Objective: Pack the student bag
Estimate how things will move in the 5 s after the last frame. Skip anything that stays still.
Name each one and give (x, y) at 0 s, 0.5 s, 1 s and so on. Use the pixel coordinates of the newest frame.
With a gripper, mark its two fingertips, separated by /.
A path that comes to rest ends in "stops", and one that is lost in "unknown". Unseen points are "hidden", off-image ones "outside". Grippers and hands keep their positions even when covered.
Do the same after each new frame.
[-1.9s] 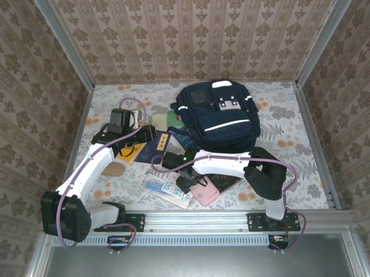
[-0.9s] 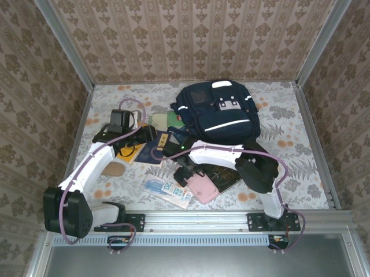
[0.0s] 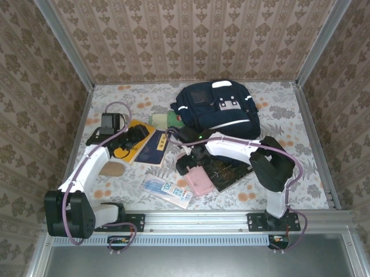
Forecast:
pink pencil case: (195, 175) (191, 168) (190, 168) (190, 167) (186, 160) (176, 143) (170, 128) (169, 123) (172, 121) (230, 100) (265, 116)
robot's left gripper: (138, 140)/(147, 133) (163, 156)/(171, 148) (174, 152)/(179, 144) (181, 152)/(185, 147) (179, 150)/(182, 146) (156, 125)/(158, 121) (150, 117)/(150, 112) (148, 115)/(148, 110) (150, 118)/(151, 110) (166, 94)/(176, 88) (216, 110)/(226, 112)
robot's right gripper: (183, 171)/(199, 162) (181, 161)/(197, 159) (180, 161)/(196, 159) (180, 161)/(195, 159) (185, 156)/(202, 153) (201, 133)/(215, 141) (186, 123)/(191, 138) (178, 123)/(180, 136) (183, 119)/(183, 125) (238, 104)/(239, 109) (271, 117)/(273, 123)

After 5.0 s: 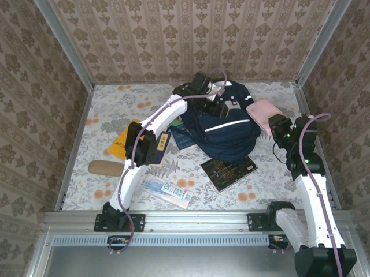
pink pencil case: (267, 117) (267, 117) (268, 117) (267, 117) (271, 114) (247, 117) (226, 108) (214, 102) hidden hidden hidden
navy backpack: (219, 119) (219, 119) (219, 119) (217, 117) (212, 108) (210, 105) (211, 104) (211, 101) (211, 99) stops
robot's left gripper: (217, 112)/(226, 114) (224, 122)/(232, 124) (229, 127)/(232, 127) (229, 121)/(229, 121) (213, 81)/(213, 81) (213, 74)/(213, 74) (218, 71)/(218, 71) (220, 68)/(220, 68) (218, 66)/(218, 66) (213, 63)/(213, 63) (208, 61)/(208, 61)
robot's right gripper: (272, 118)/(273, 123) (273, 118)/(275, 124) (272, 118)/(274, 124) (271, 118)/(273, 124) (275, 114)/(278, 119) (254, 119)/(256, 124) (228, 106)/(229, 111) (212, 93)/(213, 98) (211, 92)/(212, 97) (209, 84)/(212, 97) (214, 85)/(220, 100)

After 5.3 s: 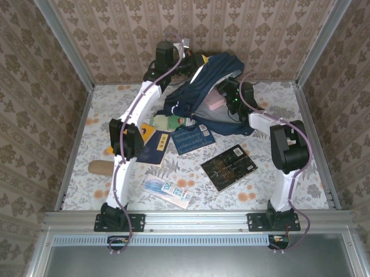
navy backpack: (208, 97) (214, 101) (218, 113) (214, 110) stops
flat packet of blue pens: (168, 191) (168, 191) (168, 191) (168, 191) (168, 191) (168, 191) (168, 191) (168, 191) (168, 191) (167, 188) (165, 184)
teal-blue book with barcode: (193, 138) (193, 143) (194, 147) stops
robot's left gripper: (206, 60)/(206, 60) (213, 66)/(213, 66) (225, 87)/(225, 87) (207, 93)/(215, 89) (152, 128)/(162, 123) (142, 181)/(152, 173) (152, 180)/(161, 172) (156, 178)/(165, 172) (150, 178)/(159, 171) (149, 181)/(158, 174) (148, 183)/(157, 176)
robot's right gripper: (220, 86)/(228, 100) (239, 99)/(251, 111) (242, 113)/(256, 122) (235, 120)/(252, 124) (188, 166)/(203, 160) (175, 185)/(189, 177) (179, 198)/(192, 187) (188, 195)/(200, 193) (190, 195)/(200, 195) (189, 197)/(195, 198) (190, 194)/(191, 194)

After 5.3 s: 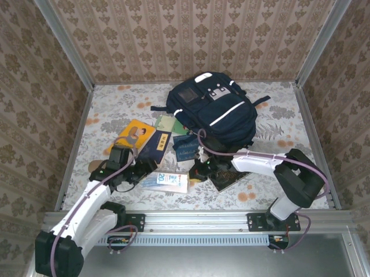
flat packet of blue pens: (165, 181) (165, 167) (174, 153) (180, 139) (173, 130) (167, 121) (165, 115) (167, 114) (185, 112) (213, 108) (242, 105)
robot's left gripper: (146, 174)/(156, 167) (140, 162)/(150, 152) (143, 158)/(153, 147) (156, 139)/(172, 146) (163, 121)/(177, 131) (171, 121)/(171, 121) (147, 111)/(148, 111) (148, 112)/(148, 111) (149, 114)/(149, 113) (152, 123)/(154, 117) (175, 101)/(185, 99)
robot's right gripper: (189, 179)/(189, 179) (183, 159)/(184, 159) (179, 143)/(179, 143) (182, 125)/(182, 125) (180, 115)/(180, 115) (180, 110)/(182, 114) (197, 107)/(204, 117) (195, 110)/(200, 121) (186, 108)/(187, 116) (194, 114)/(194, 114) (251, 106)/(251, 107)

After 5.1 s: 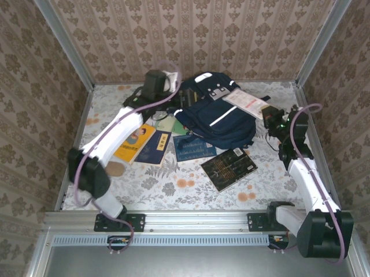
navy backpack: (213, 110) (213, 110) (213, 110) (213, 110) (212, 108) (211, 105) (210, 102) (209, 102) (207, 101) stops
flat packet of blue pens: (247, 104) (272, 114) (270, 117) (268, 117) (274, 113) (257, 111) (230, 111) hidden hidden (205, 100) hidden
robot's left gripper: (185, 98)/(194, 97) (217, 102)/(225, 103) (230, 116)/(236, 116) (231, 115)/(231, 115) (223, 94)/(224, 94) (215, 75)/(215, 75) (216, 73)/(216, 73) (214, 71)/(214, 71) (210, 70)/(210, 70) (210, 70)/(210, 70) (215, 80)/(220, 77)
robot's right gripper: (262, 108)/(262, 109) (282, 118)/(282, 119) (280, 120)/(280, 121) (278, 120)/(278, 121) (286, 116)/(287, 118) (268, 113)/(268, 114) (233, 111)/(233, 112) (206, 98)/(207, 99) (205, 96)/(211, 107) (228, 97)/(235, 108) (249, 100)/(259, 111)

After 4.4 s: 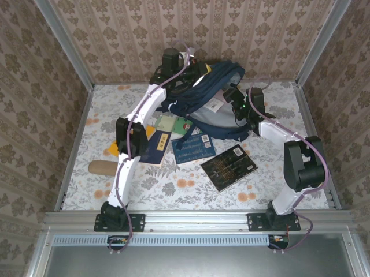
navy backpack: (206, 101) (207, 104) (208, 106) stops
tan glasses case: (106, 168) (106, 168) (106, 168) (106, 168) (106, 168) (105, 163) (104, 166) (103, 166) (103, 166) (105, 163) (108, 158)
robot's left gripper: (209, 69)/(209, 69) (215, 78)/(219, 76) (190, 84)/(199, 82) (101, 150)/(115, 132) (94, 185)/(102, 166) (97, 177)/(103, 158) (100, 176)/(105, 162) (98, 167)/(99, 160) (100, 171)/(106, 153) (97, 176)/(102, 156) (101, 168)/(103, 162)
robot's right gripper: (225, 95)/(232, 106) (245, 100)/(255, 110) (226, 110)/(240, 115) (198, 125)/(212, 125) (206, 126)/(221, 128) (204, 126)/(219, 127) (202, 130)/(216, 132) stops

